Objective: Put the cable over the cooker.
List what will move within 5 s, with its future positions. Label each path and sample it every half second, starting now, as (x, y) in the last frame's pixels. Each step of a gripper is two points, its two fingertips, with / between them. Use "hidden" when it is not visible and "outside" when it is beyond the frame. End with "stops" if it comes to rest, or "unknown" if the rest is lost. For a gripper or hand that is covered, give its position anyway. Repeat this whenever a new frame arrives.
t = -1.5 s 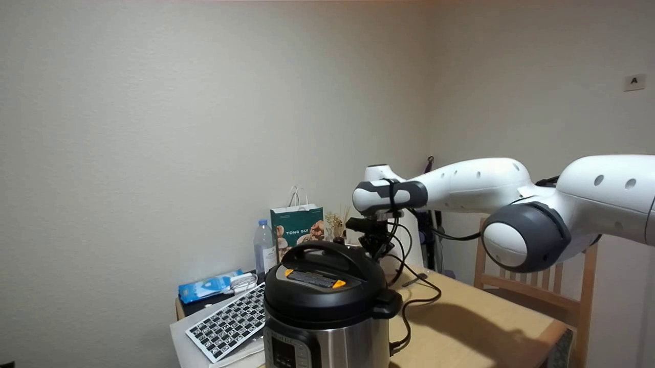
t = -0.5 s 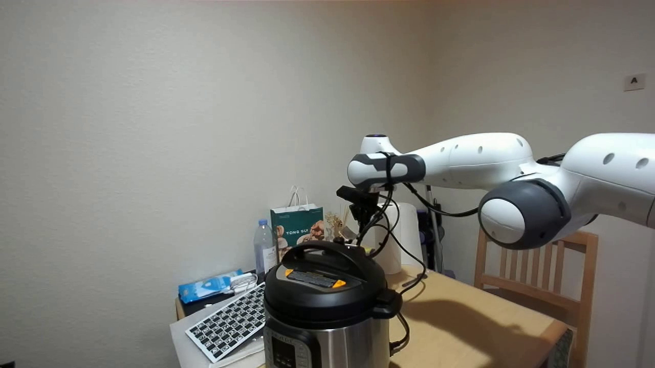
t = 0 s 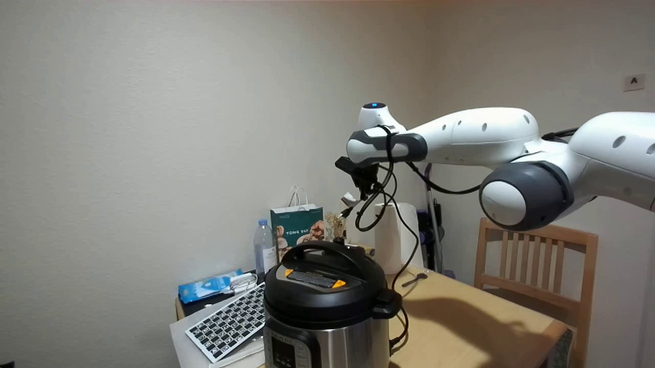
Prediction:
black power cable: (405, 245) (393, 236) (382, 227) (370, 219) (370, 215) (370, 212) (370, 211) (370, 211) (369, 209) stops
gripper: (366, 199)/(364, 198) (344, 194)/(342, 193) (341, 192)/(339, 191) (321, 177)/(319, 176) (323, 172)/(321, 171) (318, 176)/(316, 175) (323, 175)/(321, 174) (323, 177)/(321, 176) (322, 173)/(320, 172) (318, 165)/(315, 165) (318, 168)/(316, 168)

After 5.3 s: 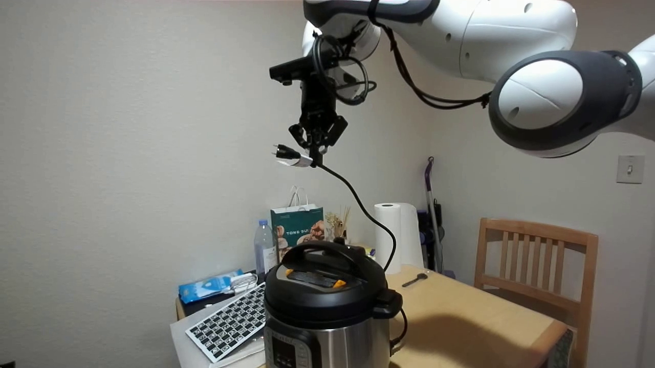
black power cable: (364, 211) (361, 216) (353, 222) (339, 237) (352, 254) (355, 260) (335, 247) (324, 245) (334, 265) (369, 307) (372, 317)
gripper: (318, 166)/(315, 167) (316, 174)/(312, 175) (311, 180)/(307, 180) (288, 212)/(284, 214) (310, 252)/(305, 254) (318, 265)/(314, 268) (277, 226)/(272, 228) (268, 239)/(263, 240) (262, 255)/(247, 261) (276, 242)/(236, 256) (302, 176)/(249, 193)

